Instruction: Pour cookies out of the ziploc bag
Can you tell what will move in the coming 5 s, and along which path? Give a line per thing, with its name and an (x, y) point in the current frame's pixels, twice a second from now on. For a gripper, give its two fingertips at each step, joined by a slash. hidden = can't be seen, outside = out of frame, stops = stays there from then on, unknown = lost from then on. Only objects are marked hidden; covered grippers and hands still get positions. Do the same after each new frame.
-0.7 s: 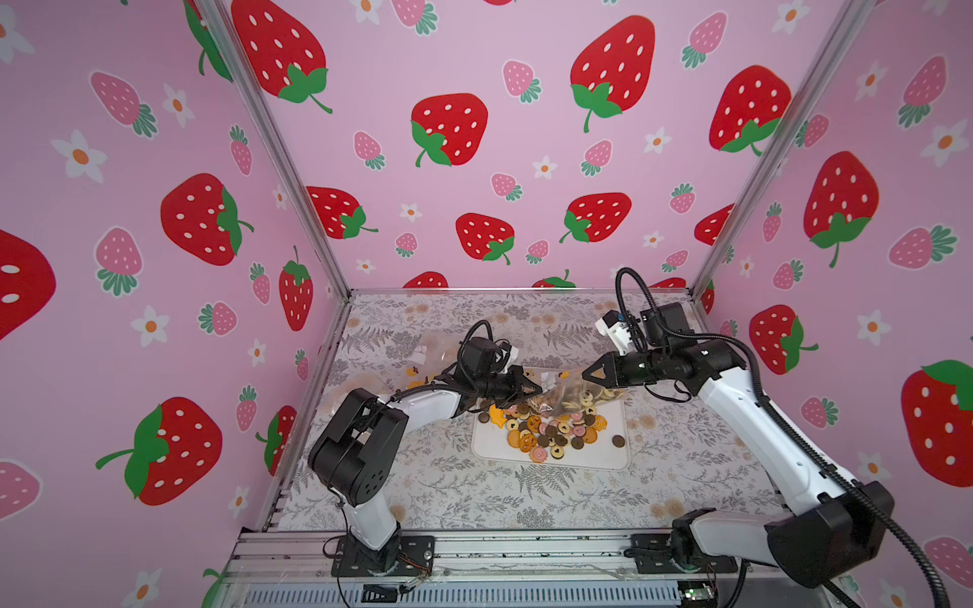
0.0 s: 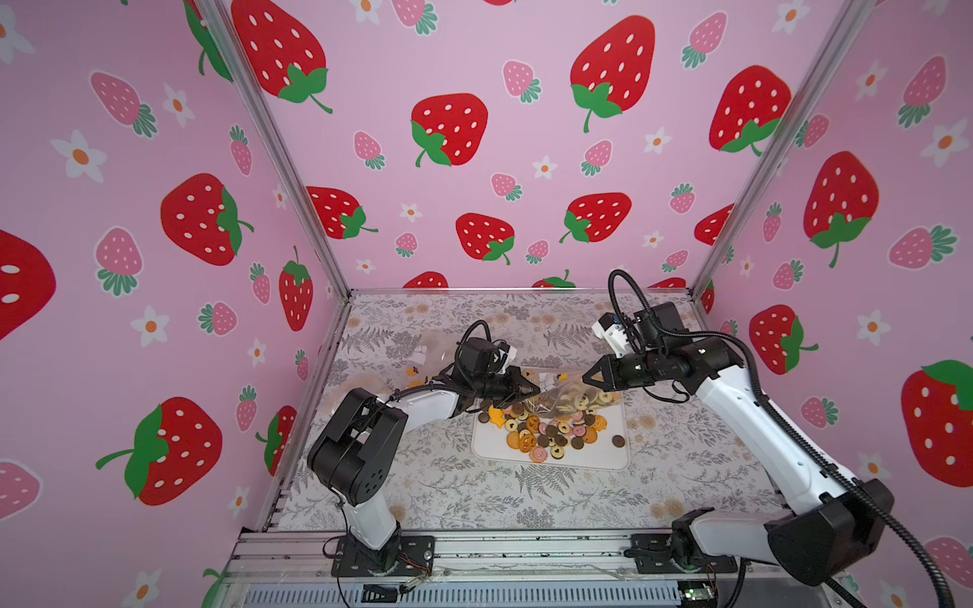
clear ziploc bag: (567, 395) (573, 393) (584, 393) (598, 394) (603, 392) (618, 378) (671, 349) (701, 340) stops
robot's left gripper: (538, 391)/(538, 390) (537, 395)/(540, 393) (525, 392)/(535, 385) (496, 384)/(508, 375) (493, 384)/(505, 375) (485, 388)/(505, 375) (457, 383)/(484, 367) (383, 376)/(422, 367) (383, 387)/(420, 383) stops
robot's right gripper: (585, 378)/(585, 378) (594, 369)/(594, 369) (594, 367)/(594, 367) (603, 367)/(604, 367) (604, 362)/(605, 362) (605, 366)/(606, 366) (678, 309)/(680, 309) (636, 374)/(676, 374) (641, 383)/(681, 384) (648, 383)/(687, 384) (651, 370)/(690, 373)

